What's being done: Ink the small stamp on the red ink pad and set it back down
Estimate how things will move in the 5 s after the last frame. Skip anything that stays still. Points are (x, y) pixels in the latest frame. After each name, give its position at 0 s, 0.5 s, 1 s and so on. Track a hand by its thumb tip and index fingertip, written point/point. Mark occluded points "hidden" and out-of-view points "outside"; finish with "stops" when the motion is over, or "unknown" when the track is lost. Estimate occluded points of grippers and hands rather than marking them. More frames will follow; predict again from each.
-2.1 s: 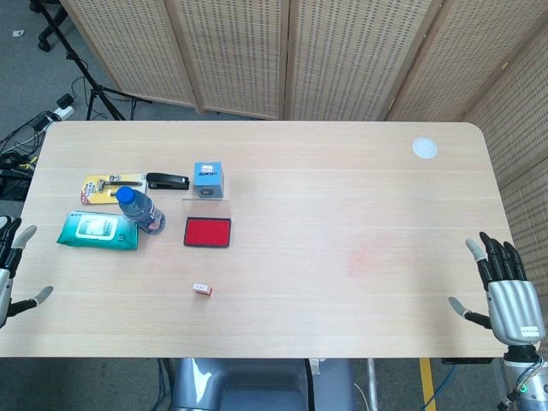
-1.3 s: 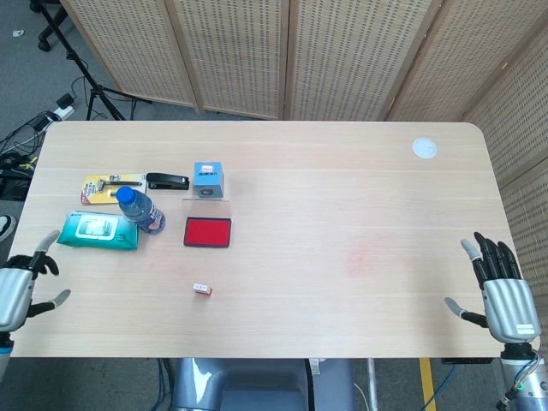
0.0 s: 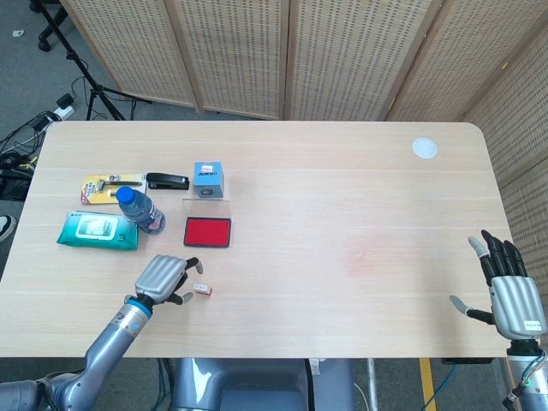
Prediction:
small white and red stamp: (202, 289) (202, 289) (202, 289) (202, 289) (202, 287) (207, 271) (214, 249) (207, 226) (206, 228) stops
left robot hand: (192, 295)/(201, 272) (198, 294)/(205, 277) (197, 292)/(204, 279) (201, 292)/(206, 283) (200, 290)/(205, 283) (204, 274)/(206, 267) (210, 252)/(215, 245) (206, 230)/(211, 222) (206, 232)/(210, 223) (204, 236)/(208, 227) (203, 238)/(208, 227)
right robot hand: (451, 297)/(470, 237) (453, 296)/(473, 237) (453, 296)/(473, 237) (453, 296)/(473, 236) (455, 295)/(476, 235) (455, 295)/(476, 235) (458, 291)/(480, 232) (459, 287)/(481, 229) (458, 286)/(479, 228) (461, 285)/(483, 228) (462, 285)/(485, 228)

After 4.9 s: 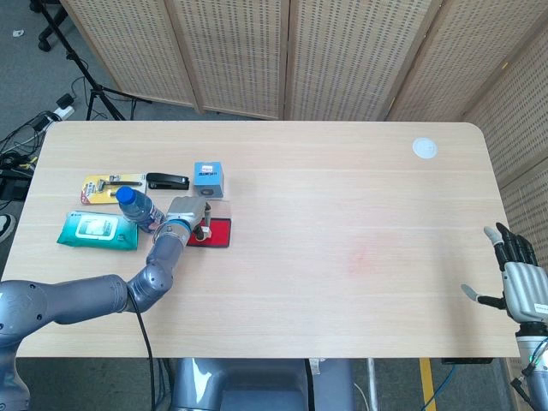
small white and red stamp: (205, 231) (204, 233) (202, 233) (201, 233) (197, 229) (197, 233) (194, 265) (189, 272) (188, 276) (187, 276) (185, 279)
left robot hand: (203, 237)/(208, 227) (202, 239)/(206, 229) (200, 239)/(205, 229) (199, 239)/(203, 229) (194, 235)/(199, 224) (194, 238)/(200, 228) (190, 268)/(195, 261) (186, 277)/(191, 268) stops

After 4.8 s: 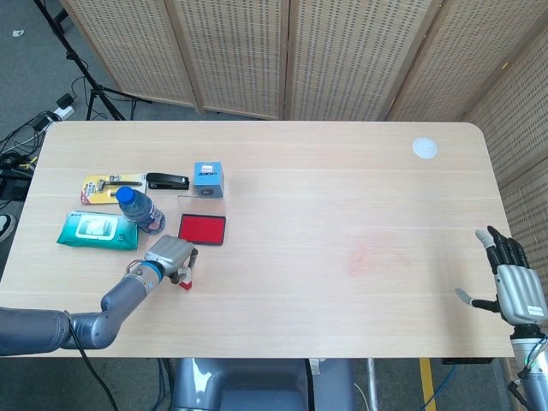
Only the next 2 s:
left robot hand: (183, 277)/(189, 269) (183, 276)/(190, 268) (183, 281)/(190, 271) (181, 283)/(190, 271) (174, 280)/(198, 238)

